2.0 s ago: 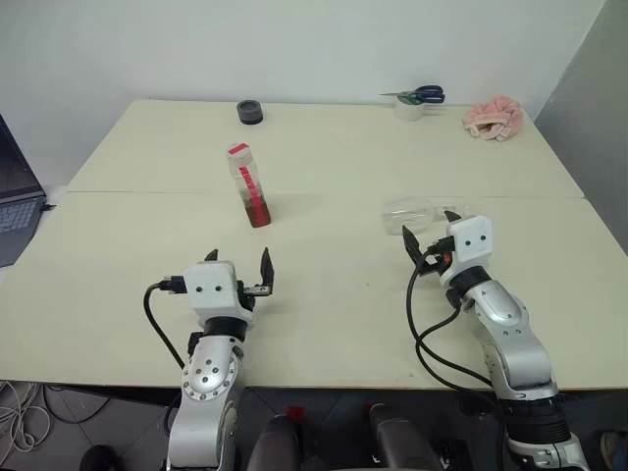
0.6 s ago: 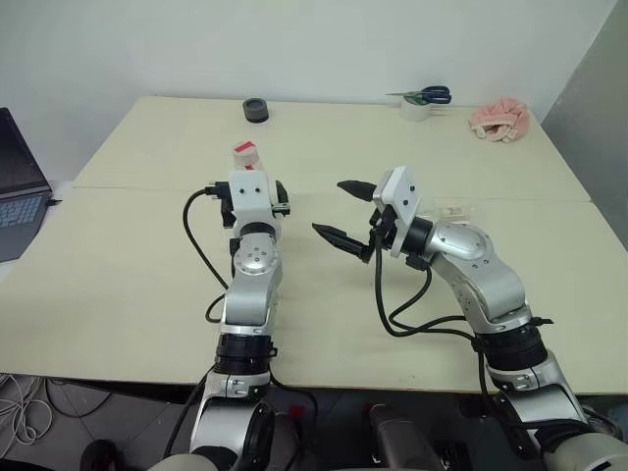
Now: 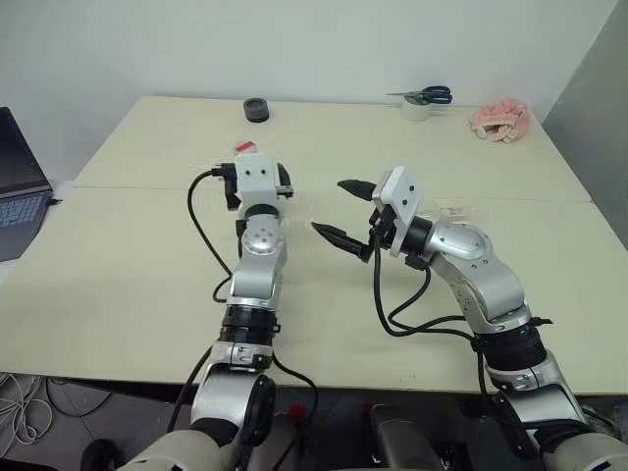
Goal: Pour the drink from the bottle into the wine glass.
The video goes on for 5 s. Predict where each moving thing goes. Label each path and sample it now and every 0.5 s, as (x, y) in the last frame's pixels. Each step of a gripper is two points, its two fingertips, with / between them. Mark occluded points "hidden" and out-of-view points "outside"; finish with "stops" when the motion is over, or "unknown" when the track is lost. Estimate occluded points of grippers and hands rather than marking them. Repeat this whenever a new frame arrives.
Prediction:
clear bottle with brown drink: (252, 187) (252, 187) (260, 199) (269, 211) (291, 231) (304, 235) (310, 238) (316, 240) (320, 240) (314, 233) (314, 222)
bottle cap with red stripe: (245, 152) (245, 152) (255, 163) (264, 173) (289, 194) (303, 200) (309, 203) (315, 206) (318, 205) (311, 197) (312, 186)
left gripper: (234, 165)/(279, 163) (237, 165)/(272, 163) (243, 174)/(278, 178) (250, 183)/(285, 193) (278, 199)/(307, 218) (292, 203)/(317, 230) (299, 206)/(325, 232) (305, 210)/(332, 234) (307, 211)/(336, 233) (300, 202)/(329, 224) (301, 192)/(330, 212)
right gripper: (311, 222)/(337, 183) (313, 223)/(339, 183) (322, 228)/(345, 187) (332, 233)/(351, 191) (316, 233)/(333, 189) (297, 221)/(317, 177) (298, 218)/(311, 182) (298, 216)/(305, 187) (307, 215)/(309, 182) (316, 205)/(323, 157) (298, 184)/(329, 145)

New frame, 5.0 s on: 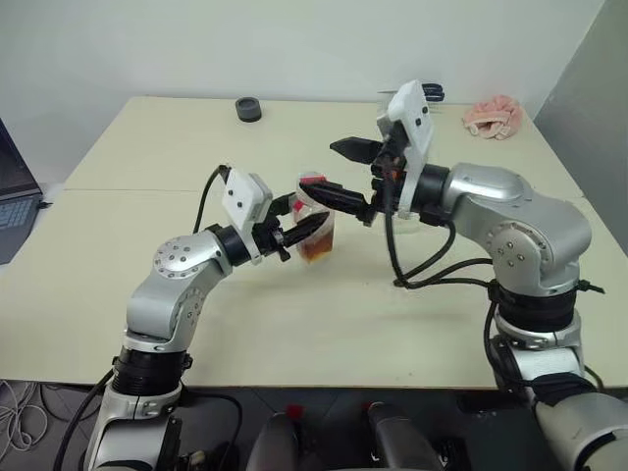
clear bottle with brown drink: (314, 222) (313, 222) (310, 225) (304, 224) (304, 223) (304, 222) (299, 219) (303, 225) (307, 224) (311, 220) (315, 217)
bottle cap with red stripe: (312, 186) (312, 187) (308, 191) (303, 190) (304, 189) (303, 188) (298, 184) (302, 190) (306, 188) (310, 184) (314, 181)
left gripper: (301, 192)/(330, 212) (301, 192)/(329, 213) (298, 197)/(326, 217) (293, 195)/(322, 214) (293, 195)/(321, 214) (293, 195)/(320, 214) (287, 189)/(315, 209) (292, 197)/(320, 216) (295, 196)/(322, 215) (297, 194)/(325, 212) (299, 191)/(328, 210)
right gripper: (298, 184)/(329, 145) (298, 192)/(335, 165) (303, 184)/(315, 176) (295, 178)/(309, 168) (289, 193)/(311, 175) (287, 196)/(315, 176) (283, 191)/(304, 172) (296, 203)/(302, 176) (295, 201)/(306, 172) (290, 195)/(313, 165) (286, 189)/(320, 159)

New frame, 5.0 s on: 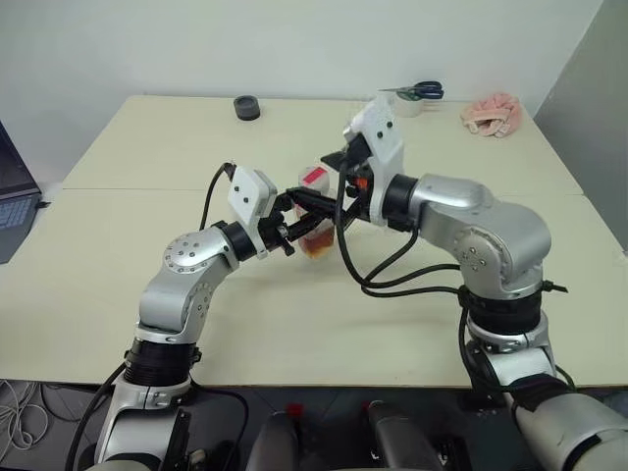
clear bottle with brown drink: (315, 217) (315, 217) (315, 217) (314, 218) (313, 219) (314, 219) (315, 219) (315, 219) (317, 220) (322, 222) (328, 224)
bottle cap with red stripe: (314, 181) (314, 181) (314, 181) (313, 181) (312, 182) (313, 183) (314, 183) (315, 183) (317, 184) (323, 187) (329, 189)
left gripper: (299, 191)/(328, 210) (299, 191)/(328, 210) (299, 191)/(328, 210) (299, 192)/(327, 211) (298, 193)/(327, 212) (299, 192)/(328, 211) (301, 191)/(329, 210) (301, 190)/(330, 209) (304, 191)/(332, 210) (310, 194)/(338, 214) (317, 196)/(344, 218)
right gripper: (286, 189)/(320, 159) (286, 188)/(323, 159) (287, 186)/(325, 158) (280, 182)/(316, 154) (271, 177)/(306, 147) (283, 181)/(317, 150) (306, 192)/(337, 158) (308, 195)/(335, 164) (305, 194)/(326, 169) (316, 199)/(328, 171) (326, 203)/(330, 174)

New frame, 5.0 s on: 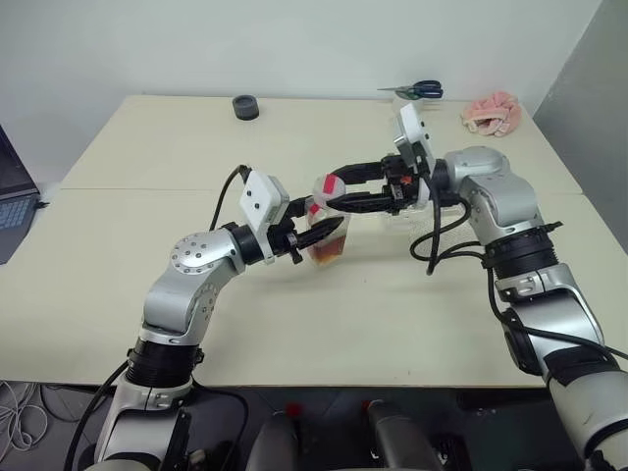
clear bottle with brown drink: (328, 224) (324, 222) (335, 231) (342, 238) (341, 240) (339, 239) stops
bottle cap with red stripe: (329, 189) (325, 187) (337, 195) (346, 203) (345, 204) (343, 202) stops
left gripper: (317, 196)/(344, 218) (313, 194)/(341, 215) (327, 202)/(349, 228) (335, 212)/(357, 236) (334, 211)/(357, 235) stops
right gripper: (326, 203)/(330, 174) (335, 205)/(338, 160) (310, 205)/(337, 166) (302, 203)/(333, 169) (314, 208)/(343, 176) (336, 219)/(361, 184) (341, 230)/(363, 191) (316, 214)/(344, 179) (309, 203)/(340, 172) (314, 208)/(343, 177) (317, 209)/(343, 178)

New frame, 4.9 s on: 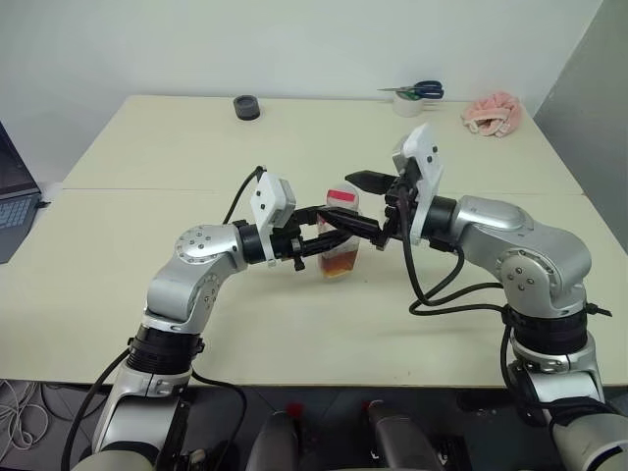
clear bottle with brown drink: (339, 235) (339, 236) (346, 239) (351, 239) (354, 234) (360, 234) (360, 237) (347, 241) (354, 238) (360, 235) (308, 220)
bottle cap with red stripe: (342, 199) (343, 201) (352, 204) (359, 202) (362, 197) (370, 198) (379, 201) (409, 199) (460, 240) (505, 269) (507, 268)
left gripper: (332, 208)/(354, 232) (332, 208)/(355, 232) (340, 210)/(362, 236) (345, 208)/(369, 235) (346, 204)/(371, 232) (352, 205)/(376, 234) (352, 209)/(375, 237) (339, 211)/(363, 236) (346, 208)/(370, 234) (351, 205)/(376, 231) (292, 195)/(320, 211)
right gripper: (316, 210)/(344, 177) (321, 207)/(338, 183) (335, 213)/(340, 189) (345, 213)/(345, 188) (346, 206)/(348, 181) (354, 208)/(355, 182) (363, 213)/(364, 185) (390, 209)/(396, 184) (432, 236)/(455, 220) (468, 256)/(507, 246) (404, 247)/(438, 227)

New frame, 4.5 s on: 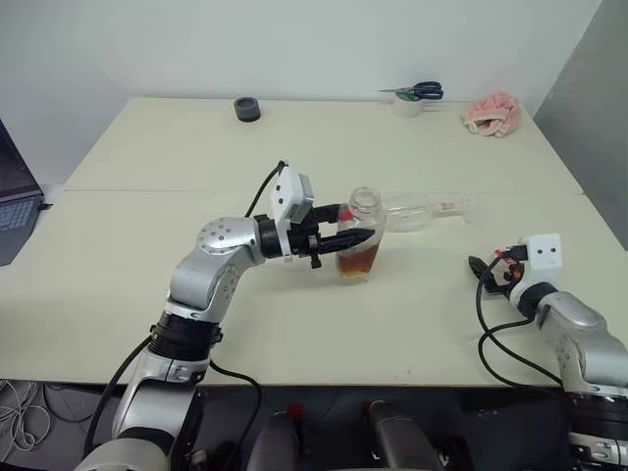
clear bottle with brown drink: (360, 235) (308, 220) (255, 206) (200, 197) (200, 204) (199, 211) (199, 217) stops
clear wine glass: (424, 214) (424, 214) (424, 214) (424, 214) hidden hidden (424, 214) (424, 214) (424, 214) (424, 214) (420, 201)
left gripper: (351, 205)/(376, 231) (292, 195)/(320, 211) (233, 185)/(265, 192) (173, 180)/(209, 178) (170, 195)/(210, 195) (167, 211)/(210, 213) (166, 235)/(212, 237) (234, 242)/(273, 255) (274, 246)/(308, 264) (274, 241)/(309, 259) (271, 240)/(306, 258)
right gripper: (468, 256)/(507, 246) (404, 247)/(438, 227) (340, 239)/(368, 208) (285, 235)/(306, 194) (305, 228)/(326, 188) (325, 221)/(346, 182) (353, 212)/(376, 172) (397, 218)/(425, 177) (422, 224)/(452, 183) (426, 221)/(447, 177) (429, 213)/(437, 193)

